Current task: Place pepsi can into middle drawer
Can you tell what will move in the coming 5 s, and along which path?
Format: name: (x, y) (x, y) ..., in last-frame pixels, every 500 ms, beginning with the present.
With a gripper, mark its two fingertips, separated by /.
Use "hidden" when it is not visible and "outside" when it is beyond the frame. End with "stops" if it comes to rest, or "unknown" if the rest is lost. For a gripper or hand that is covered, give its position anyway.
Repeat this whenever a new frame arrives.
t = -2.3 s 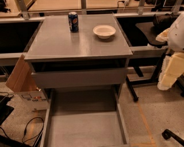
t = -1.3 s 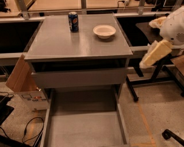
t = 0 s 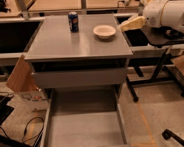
blue pepsi can: (74, 22) (74, 22) (74, 22) (74, 22) (74, 22) (74, 22) (74, 22) (73, 22) (70, 22) (69, 22) (68, 23)
robot gripper with cream fingers: (118, 28)/(141, 1) (104, 23)/(127, 0) (87, 16)/(111, 0) (76, 17)/(98, 1) (70, 19)/(89, 5) (66, 21)/(83, 9) (63, 23)/(79, 12) (61, 24)/(73, 16) (64, 23)/(68, 18) (63, 23)/(67, 19) (62, 23)/(67, 19)

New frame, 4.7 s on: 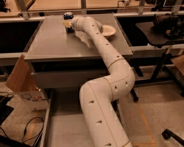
blue pepsi can: (69, 22) (68, 23) (71, 18) (75, 9) (80, 10) (88, 27) (89, 34) (91, 54) (93, 75) (94, 89) (91, 92)
robot gripper with cream fingers: (63, 23)/(67, 19) (62, 23)/(66, 19) (64, 16)/(69, 13) (68, 7)/(72, 3) (73, 8)/(78, 3) (80, 26)/(85, 21) (81, 34)/(87, 28) (84, 56)/(89, 48) (86, 78)/(91, 68) (86, 92)/(91, 82) (83, 95)/(88, 85)

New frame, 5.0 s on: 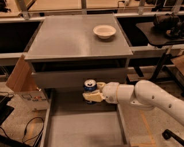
blue pepsi can: (91, 92) (79, 105) (71, 114) (66, 121) (64, 125) (64, 125) (64, 124) (64, 124) (65, 126) stops
robot gripper with cream fingers: (83, 95)/(88, 85) (73, 108)/(77, 98) (65, 118)/(69, 108) (61, 125)/(64, 114) (59, 129)/(62, 118) (59, 129)/(62, 118) (59, 128)/(62, 117) (58, 130)/(63, 115) (57, 133)/(67, 111) (55, 134)/(68, 108) (55, 129)/(72, 105)

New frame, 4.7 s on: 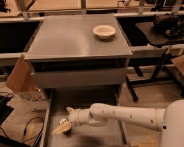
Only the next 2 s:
robot gripper with cream fingers: (53, 133)/(68, 108) (56, 127)/(75, 103) (57, 124)/(77, 98) (61, 120)/(81, 94) (73, 114)/(93, 87)

